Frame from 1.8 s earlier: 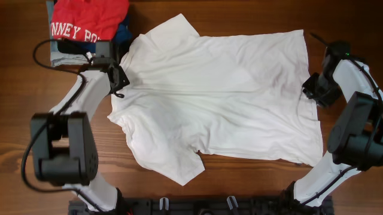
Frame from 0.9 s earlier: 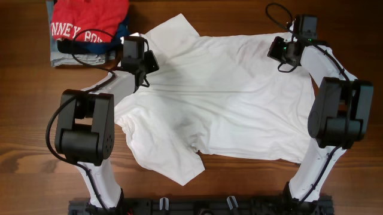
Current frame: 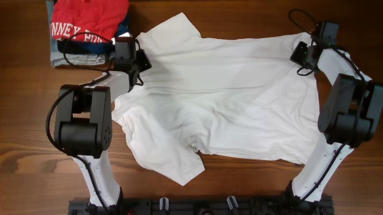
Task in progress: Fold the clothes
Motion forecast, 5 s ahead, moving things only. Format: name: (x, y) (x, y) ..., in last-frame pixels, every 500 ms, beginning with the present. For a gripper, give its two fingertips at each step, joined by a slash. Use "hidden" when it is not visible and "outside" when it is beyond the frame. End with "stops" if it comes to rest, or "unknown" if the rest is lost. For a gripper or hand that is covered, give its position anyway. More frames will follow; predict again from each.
robot's left gripper: (141, 57)/(142, 57) (153, 54)/(156, 53) (120, 70)/(150, 60) (122, 142)/(144, 130) (139, 183)/(161, 166) (163, 185)/(180, 174) (172, 179)/(173, 179) (172, 179)/(172, 179) (172, 179)/(172, 179) (169, 183)/(169, 183) (155, 185)/(174, 172)
robot's right gripper: (301, 59)/(301, 59) (310, 63)/(314, 65) (321, 37)/(345, 60) (298, 98)/(322, 123) (289, 123)/(311, 149) (289, 120)/(310, 146) (291, 138)/(305, 167) (303, 144)/(311, 173) (297, 148)/(302, 174) (297, 152)/(298, 157) (295, 156)/(295, 156)

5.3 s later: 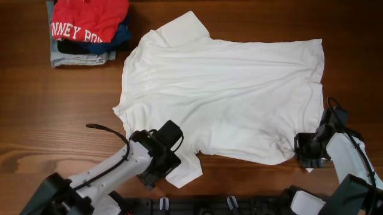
white t-shirt: (217, 99) (216, 101) (215, 100) (216, 90) (216, 86) stops
robot's left gripper: (155, 184)/(174, 169) (163, 178)/(163, 178) (160, 161)/(160, 161) (149, 128)/(149, 128) (150, 120)/(150, 120) (146, 104)/(147, 104) (139, 107)/(162, 91) (153, 126)/(170, 117) (149, 117)/(160, 110) (157, 105)/(157, 105) (147, 82)/(169, 67)
robot's right gripper: (295, 156)/(295, 156) (295, 156)/(295, 156) (296, 158)/(296, 158) (310, 152)/(310, 153) (314, 129)/(314, 129) (309, 123)/(309, 123) (307, 99)/(313, 123) (299, 97)/(311, 121) (298, 101)/(311, 123) stops

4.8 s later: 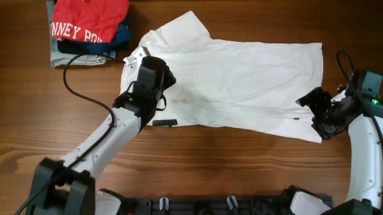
robot's left gripper: (161, 69)/(164, 67) (156, 96)/(174, 84) (166, 105)/(179, 95) (168, 102)/(176, 96) (174, 91)/(174, 91) (177, 73)/(182, 69) (159, 92)/(177, 74) (150, 96)/(163, 77) (149, 92)/(158, 77) (152, 93)/(157, 84) (151, 83)/(151, 83)

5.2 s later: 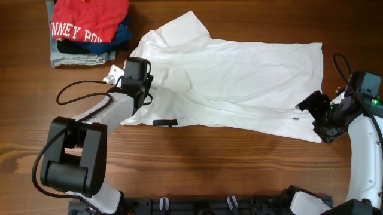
white t-shirt: (217, 84) (217, 84) (217, 84) (217, 84) (217, 84) (217, 84) (217, 84) (214, 85) (207, 87) stops
robot's left gripper: (143, 81)/(143, 81) (128, 86)/(140, 67) (159, 99)/(169, 86) (158, 92)/(167, 79) (148, 79)/(150, 76) (138, 84)/(152, 64) (162, 110)/(162, 109) (148, 114)/(148, 114) (128, 119)/(128, 119) (125, 121)/(126, 120) (125, 121)/(126, 120)
robot's right gripper: (298, 106)/(314, 128) (298, 107)/(314, 128) (298, 107)/(314, 128) (298, 107)/(314, 129) (298, 108)/(314, 129) (297, 109)/(314, 130) (280, 135)/(288, 145) (280, 136)/(283, 142) (297, 131)/(298, 133) (263, 117)/(273, 129) (262, 112)/(272, 124)

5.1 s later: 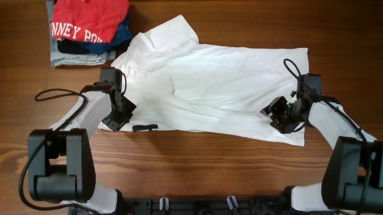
robot's left gripper: (125, 121)/(126, 120) (123, 122)/(125, 120) (122, 121)/(124, 119) (122, 121)/(123, 119) (114, 115)/(122, 106) (114, 122)/(131, 104) (114, 123)/(131, 104) (114, 123)/(131, 104) (114, 123)/(131, 104) (105, 120)/(122, 102) (120, 115)/(132, 103)
robot's right gripper: (262, 112)/(271, 123) (268, 111)/(274, 120) (272, 107)/(278, 116) (279, 98)/(283, 103) (267, 82)/(279, 96) (215, 106)/(227, 121) (217, 106)/(229, 121) (220, 103)/(232, 117) (229, 95)/(240, 109) (253, 91)/(264, 107) (290, 67)/(305, 84)

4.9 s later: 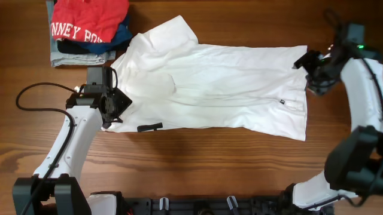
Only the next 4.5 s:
white t-shirt: (205, 85) (205, 85) (205, 85) (204, 85) (200, 88) (199, 92) (197, 95) (197, 99) (204, 107) (211, 115)
robot's left gripper: (109, 117)/(123, 102) (161, 113)/(162, 112) (160, 117)/(161, 116) (153, 117)/(154, 117) (133, 124)/(133, 124) (115, 146)/(115, 146) (122, 136)/(122, 136) (135, 130)/(135, 130) (136, 132)/(136, 132) (170, 161)/(170, 161)
robot's right gripper: (294, 68)/(307, 85) (264, 116)/(268, 119) (279, 121)/(279, 121) (278, 122)/(278, 122) (280, 124)/(281, 124) (294, 133)/(294, 133) (280, 129)/(280, 129) (272, 129)/(273, 129) (276, 133)/(276, 133) (302, 146)/(302, 146)

